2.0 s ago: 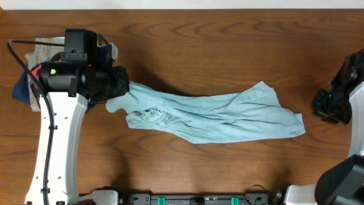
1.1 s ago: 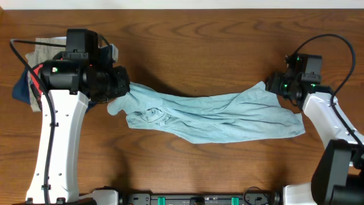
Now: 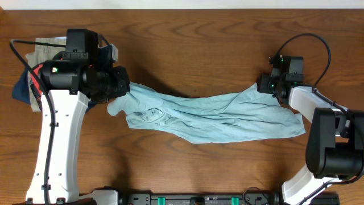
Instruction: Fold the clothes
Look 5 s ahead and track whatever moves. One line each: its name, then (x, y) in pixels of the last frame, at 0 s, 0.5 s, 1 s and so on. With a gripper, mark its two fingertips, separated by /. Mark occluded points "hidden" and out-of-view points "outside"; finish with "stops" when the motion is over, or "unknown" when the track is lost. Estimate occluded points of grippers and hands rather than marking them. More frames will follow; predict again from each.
light blue t-shirt: (212, 116) (212, 116) (212, 116) (212, 116) (212, 116) (212, 114) (212, 105) (214, 103) (216, 100) (220, 66) (226, 12)
robot's left gripper: (128, 86)/(128, 86) (128, 86)/(128, 86) (128, 86)/(128, 86) (128, 86)/(128, 86) (128, 86)/(128, 86) (128, 85)/(128, 85) (122, 70)/(122, 70) (80, 75)/(80, 74) (91, 57)/(91, 57) (126, 2)/(127, 1) outside
robot's right gripper: (258, 80)/(268, 81) (257, 80)/(265, 80) (256, 82)/(263, 81) (257, 83)/(263, 83) (259, 83)/(259, 83) (271, 83)/(271, 83) (317, 66)/(317, 66) outside outside (345, 9)/(345, 9) outside

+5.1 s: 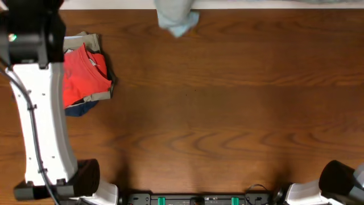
light blue t-shirt: (227, 1) (223, 50) (221, 85) (221, 88) (220, 83) (220, 80) (220, 80) (220, 80) (219, 81) (217, 82) (216, 84)
robot's left gripper: outside (139, 75)/(139, 75) (143, 141)/(144, 141) (141, 133)/(142, 133) (145, 86)/(146, 86) (137, 92)/(157, 85) (124, 106)/(145, 99) (127, 109)/(140, 105) (126, 121)/(134, 119) (123, 130)/(131, 128) (123, 130)/(131, 128)
robot's right gripper: outside (347, 75)/(347, 75) (321, 131)/(321, 131) (328, 131)/(328, 131) (325, 97)/(325, 97) (312, 82)/(326, 91) (304, 110)/(317, 118) (306, 125)/(309, 127) (311, 137)/(311, 137) (300, 123)/(304, 127) (308, 112)/(315, 118)

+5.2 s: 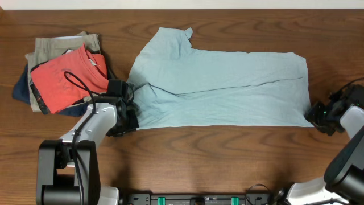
light blue t-shirt: (215, 85) (217, 96) (219, 106) (220, 115) (220, 115) (220, 115) (220, 115) (220, 116) (220, 116) (220, 116) (225, 122)
robot's left gripper: (123, 130)/(131, 128) (124, 149)/(125, 149) (122, 145)/(132, 143) (123, 93)/(149, 89) (141, 59)/(164, 59) (157, 58)/(177, 61) (169, 65)/(170, 65) (164, 62)/(165, 62) (161, 77)/(162, 77) (161, 79)/(162, 79) (154, 85)/(155, 85)
robot's right gripper: (307, 116)/(313, 121) (322, 152)/(322, 152) (324, 148)/(327, 152) (317, 114)/(329, 128) (304, 113)/(319, 127) (303, 115)/(318, 129) (307, 110)/(321, 122) (296, 92)/(313, 101) (301, 76)/(318, 85) (308, 86)/(308, 86) (317, 98)/(317, 98)

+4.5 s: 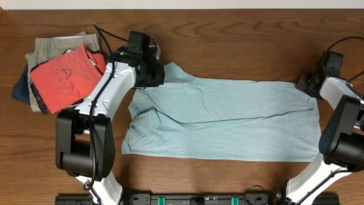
light blue t-shirt: (220, 116) (225, 122) (230, 128) (230, 128) (230, 128) (230, 128) (229, 129) (224, 136) (222, 138) stops
robot's left gripper: (161, 79)/(162, 79) (154, 85)/(155, 85) (149, 103)/(149, 103) (149, 103)/(150, 103) (149, 102)/(150, 102) (149, 103)/(149, 103) (149, 104)/(149, 104) (146, 115)/(147, 115) (144, 134)/(145, 134) (138, 138)/(152, 137) (139, 133)/(153, 133)
robot's right gripper: (308, 86)/(308, 86) (317, 98)/(317, 98) (314, 96)/(323, 101) (293, 82)/(305, 88) (295, 87)/(296, 87) (305, 89)/(305, 89) (310, 92)/(310, 92) (325, 123)/(325, 123) (330, 139)/(330, 139) (328, 142)/(336, 146) (308, 132)/(323, 140)

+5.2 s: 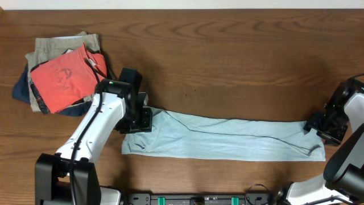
light blue t-shirt: (221, 138) (221, 138) (220, 137) (219, 135) (216, 134) (211, 134) (206, 134) stops
robot's right gripper: (307, 134)/(324, 143) (304, 135)/(321, 144) (310, 135)/(310, 135) (318, 122)/(318, 122) (276, 118)/(276, 118) (250, 120)/(250, 120) (220, 118)/(235, 118) (232, 112)/(245, 111) (233, 128)/(233, 128) (219, 136)/(219, 136) (210, 139)/(219, 136)

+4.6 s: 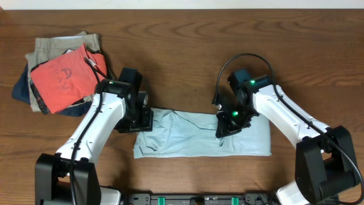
light blue t-shirt: (204, 134) (204, 134) (204, 134) (204, 134) (202, 135) (182, 132) (187, 133) (197, 137) (200, 136) (203, 132) (207, 128)
robot's left gripper: (136, 130)/(152, 130) (135, 130)/(154, 130) (134, 127)/(157, 127) (136, 136)/(158, 135) (150, 135)/(152, 135) (118, 117)/(120, 117) (178, 119)/(179, 119) (206, 134)/(226, 138) (185, 119)/(209, 122) (151, 110)/(177, 104) (150, 112)/(176, 106)
robot's right gripper: (217, 136)/(217, 136) (210, 139)/(219, 136) (230, 122)/(242, 121) (239, 120)/(251, 120) (241, 121)/(254, 120) (268, 118)/(282, 120) (273, 118)/(288, 121) (272, 117)/(289, 120) (263, 117)/(280, 119) (224, 124)/(237, 119) (234, 110)/(234, 110)

